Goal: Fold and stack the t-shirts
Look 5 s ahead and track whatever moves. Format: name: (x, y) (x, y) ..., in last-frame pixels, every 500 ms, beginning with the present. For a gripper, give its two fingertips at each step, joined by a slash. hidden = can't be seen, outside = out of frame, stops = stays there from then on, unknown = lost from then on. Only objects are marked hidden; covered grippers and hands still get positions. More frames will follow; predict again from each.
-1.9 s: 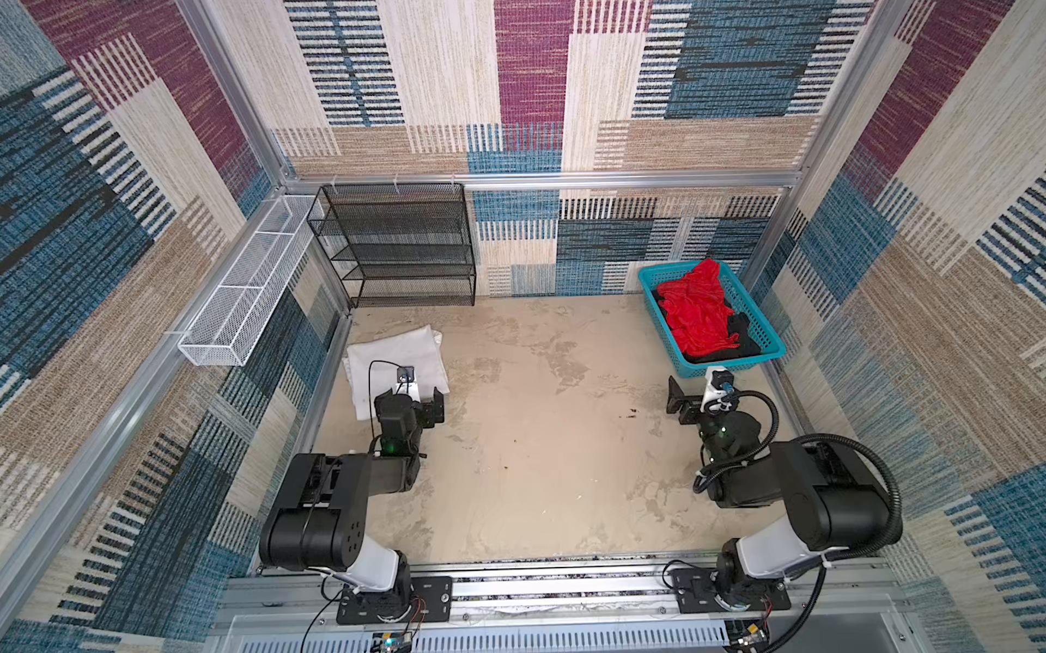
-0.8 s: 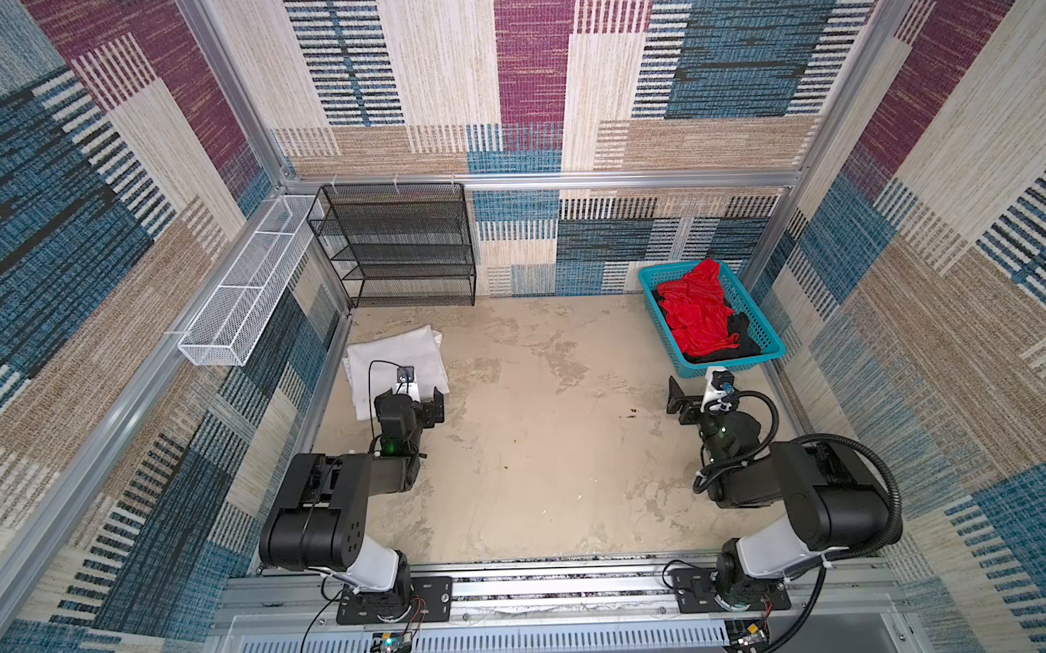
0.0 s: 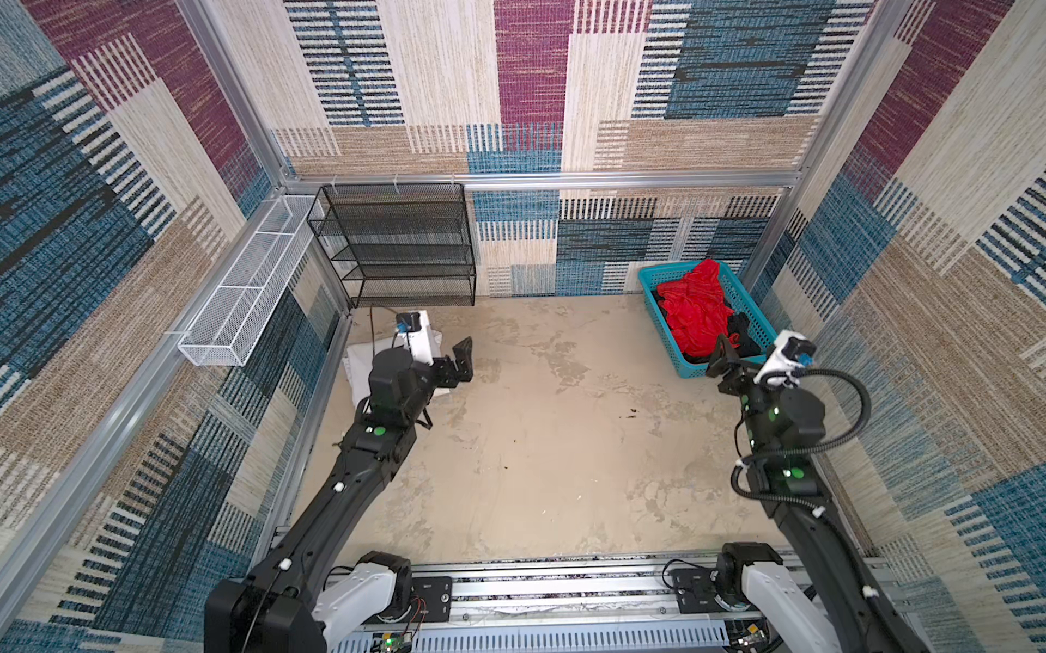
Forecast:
red t-shirt: (696, 310) (696, 310) (696, 310) (696, 310) (697, 310) (699, 310) (716, 315) (718, 318) (720, 320) (722, 321) (686, 271)
teal plastic basket: (709, 317) (709, 317) (709, 317) (709, 317) (710, 317) (712, 317) (730, 322) stops
left gripper: (420, 336)/(471, 336) (512, 349)/(549, 371) stops
right gripper: (719, 335)/(770, 341) (701, 310)/(732, 318) (692, 304)/(721, 316) (685, 305)/(712, 318) (675, 313)/(699, 325) (665, 326)/(687, 333) (679, 331)/(694, 336) (691, 322)/(702, 326) (704, 314)/(709, 317) (708, 293)/(713, 295) (672, 184)/(675, 189)

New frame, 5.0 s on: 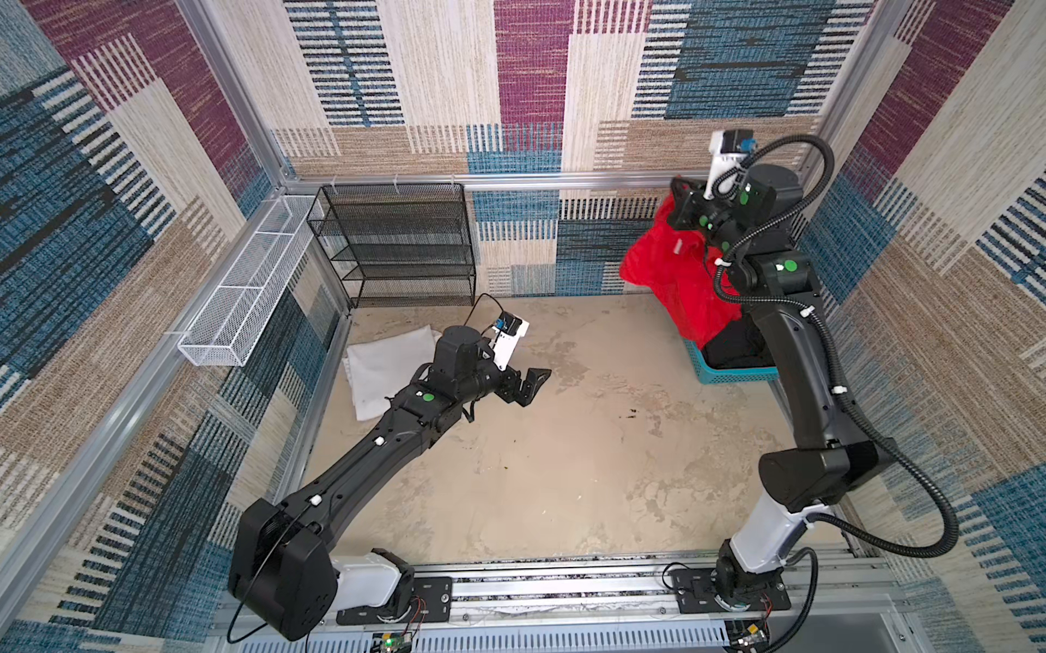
red t-shirt: (686, 271) (518, 372) (517, 375) (543, 398) (579, 413) (562, 445) (544, 451) (522, 420) (513, 408) (513, 406) (513, 390)
left gripper: (512, 351)/(551, 371) (445, 406)/(490, 410) (461, 426)/(497, 431) (526, 374)/(531, 377) (529, 323)/(541, 333) (513, 390)/(522, 397) (503, 417)/(510, 424) (503, 386)/(511, 394) (479, 486)/(502, 493) (482, 498)/(490, 501) (458, 449)/(463, 452)
right gripper: (672, 184)/(675, 189) (544, 338)/(547, 343) (546, 372)/(549, 377) (557, 356)/(561, 361) (526, 377)/(529, 382) (553, 387)/(556, 393) (572, 394)/(575, 400) (579, 396)/(582, 401) stops

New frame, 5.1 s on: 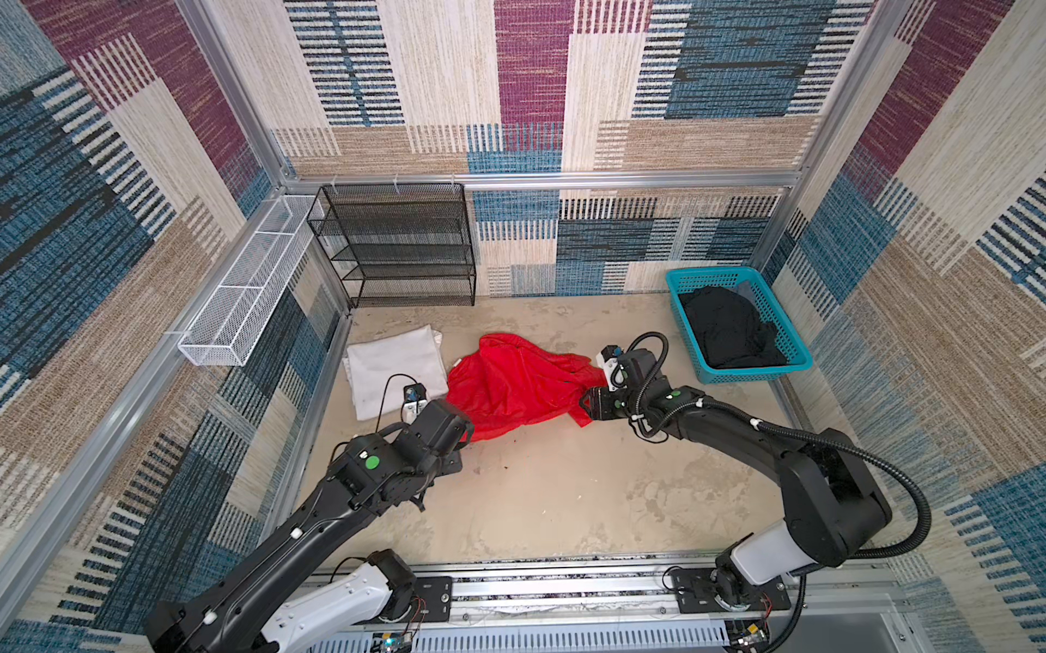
red t-shirt: (513, 387) (508, 390) (507, 390) (509, 390) (516, 387) (513, 387) (513, 387) (510, 393) (526, 409) stops
left gripper: (453, 439)/(458, 442) (445, 444)/(449, 447) (438, 449)/(443, 452) (435, 441)/(440, 444) (424, 402)/(429, 405) (426, 402)/(431, 405) (424, 404)/(429, 407) (426, 405)/(430, 409) (437, 407)/(442, 411) (450, 404)/(455, 407) (452, 404)/(457, 407)
right gripper: (580, 400)/(583, 405) (564, 410)/(569, 416) (552, 400)/(557, 406) (564, 389)/(573, 392) (584, 369)/(614, 362) (577, 434)/(596, 423) (571, 425)/(582, 417) (587, 400)/(592, 396) (595, 392)/(601, 386) (608, 390)/(620, 381) (610, 408)/(619, 403)

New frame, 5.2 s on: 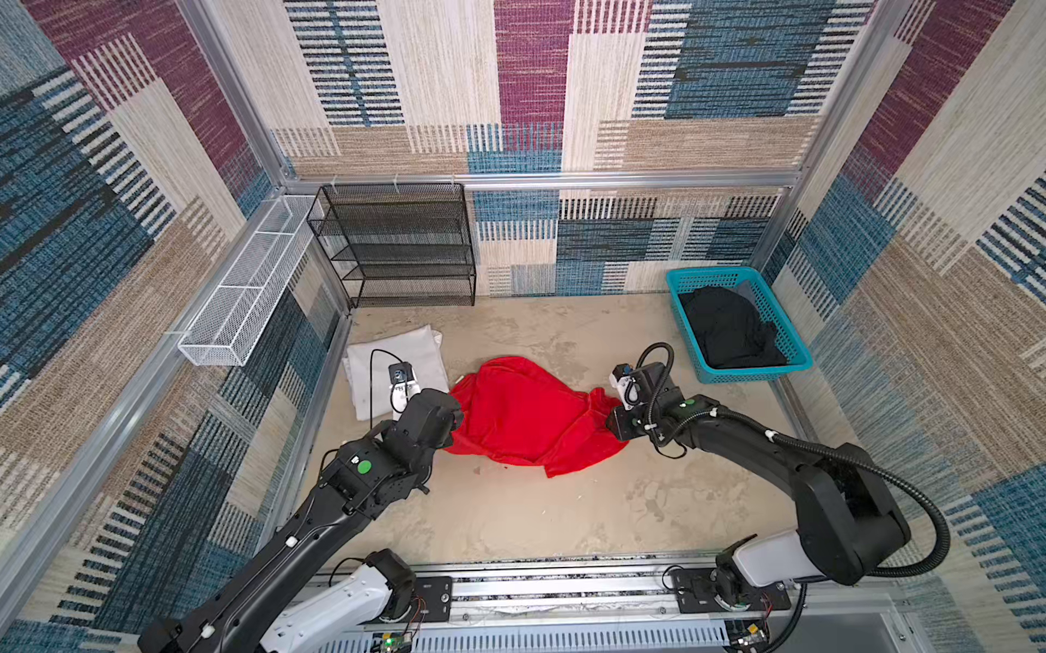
red t-shirt: (529, 415) (536, 410) (542, 405) (534, 384) (523, 362) (534, 366) (521, 367) (491, 406) (530, 471) (560, 491) (560, 474)
left gripper: (449, 405)/(454, 408) (429, 392)/(434, 394) (408, 378)/(413, 380) (353, 335)/(359, 337) (236, 263)/(246, 264) (148, 227)/(160, 228) (81, 242)/(94, 244) (31, 258)/(44, 259) (282, 278)/(291, 279) (457, 333)/(462, 335) (483, 335)/(488, 337)
right gripper: (606, 420)/(611, 418) (615, 384)/(619, 382) (623, 348)/(628, 346) (666, 300)/(671, 297) (761, 251)/(767, 246) (830, 233)/(839, 227) (908, 247)/(921, 240) (930, 263)/(945, 255) (749, 306)/(757, 302) (654, 355)/(659, 352) (636, 347)/(641, 346)

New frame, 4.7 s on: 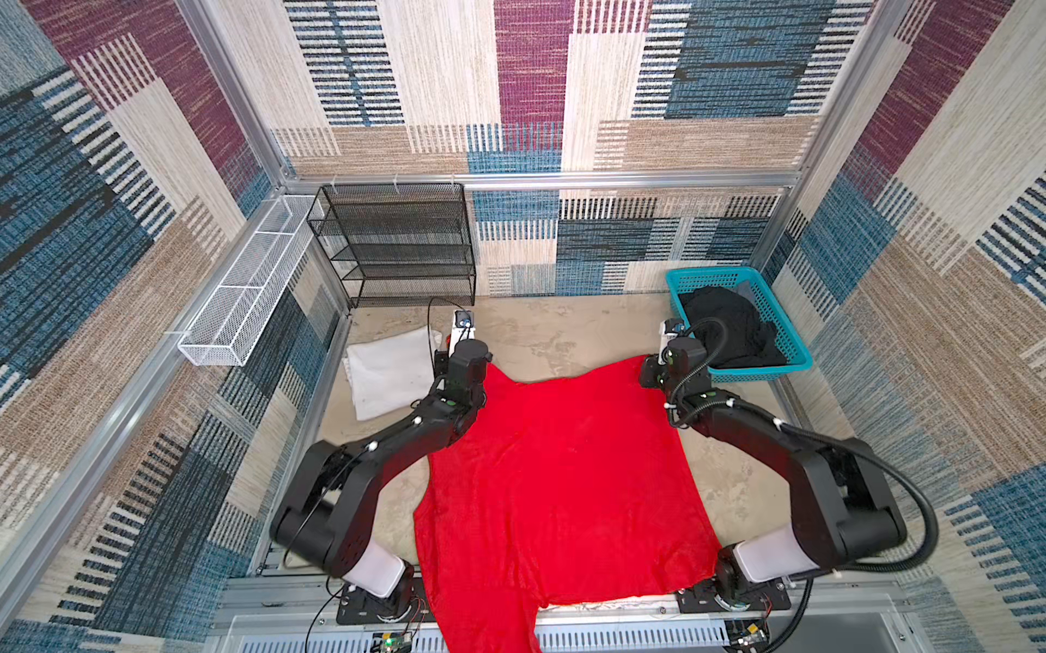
red t-shirt: (559, 490) (561, 464) (562, 454) (562, 454) (562, 454) (562, 454) (560, 450) stops
left gripper: (476, 351)/(481, 353) (487, 324)/(492, 326) (485, 328)/(494, 331) (479, 342)/(492, 346) (482, 341)/(493, 344) (486, 340)/(493, 343) (503, 318)/(510, 320) (490, 365)/(500, 367) (483, 394)/(490, 396) (476, 383)/(482, 384) (467, 413)/(474, 414)
right gripper: (644, 361)/(649, 358) (631, 339)/(636, 338) (614, 362)/(619, 367) (601, 394)/(606, 405) (599, 395)/(604, 406) (597, 396)/(602, 408) (595, 395)/(600, 407) (600, 399)/(604, 406) (604, 403)/(607, 409) (610, 402)/(613, 408) (615, 423)/(618, 430)

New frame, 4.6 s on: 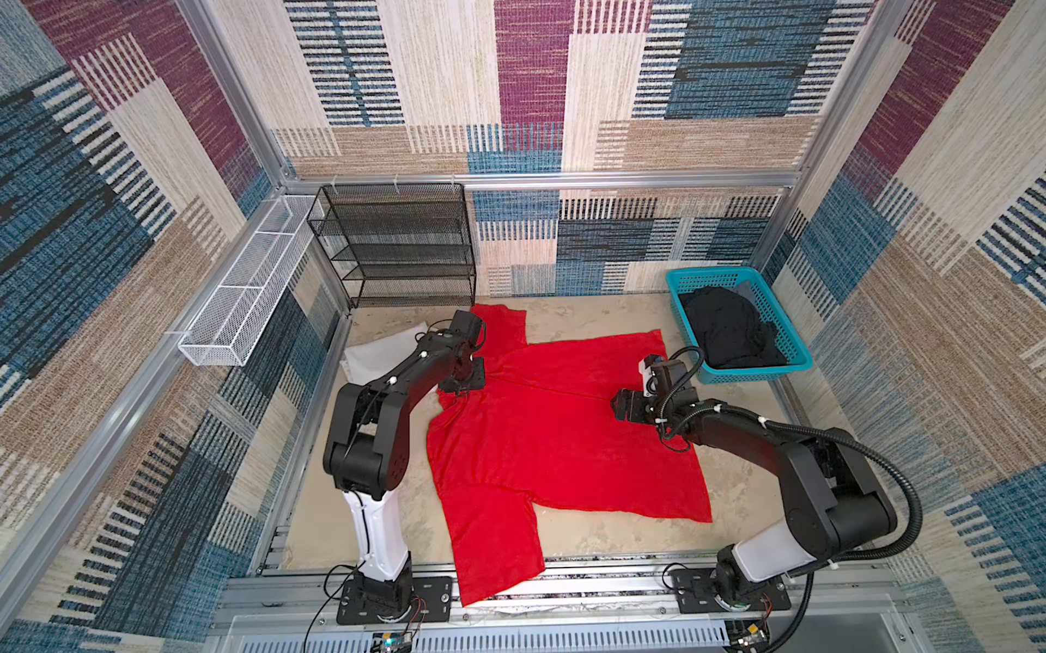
red t-shirt: (552, 439) (552, 451) (551, 462) (550, 465) (548, 468) stops
left gripper: (474, 379)/(481, 380) (465, 421)/(472, 423) (456, 464)/(464, 465) (463, 447)/(472, 449) (470, 431)/(480, 433) (475, 410)/(487, 411) (474, 369)/(488, 369) (475, 343)/(489, 343) (477, 342)/(487, 342) (473, 342)/(479, 342) (466, 343)/(472, 343)
right gripper: (611, 402)/(615, 408) (616, 429)/(619, 435) (621, 455)/(624, 462) (616, 441)/(620, 448) (612, 427)/(615, 434) (610, 413)/(614, 417) (619, 395)/(625, 389) (624, 384)/(632, 373) (636, 388)/(644, 377) (649, 387)/(655, 379) (653, 383)/(658, 379)

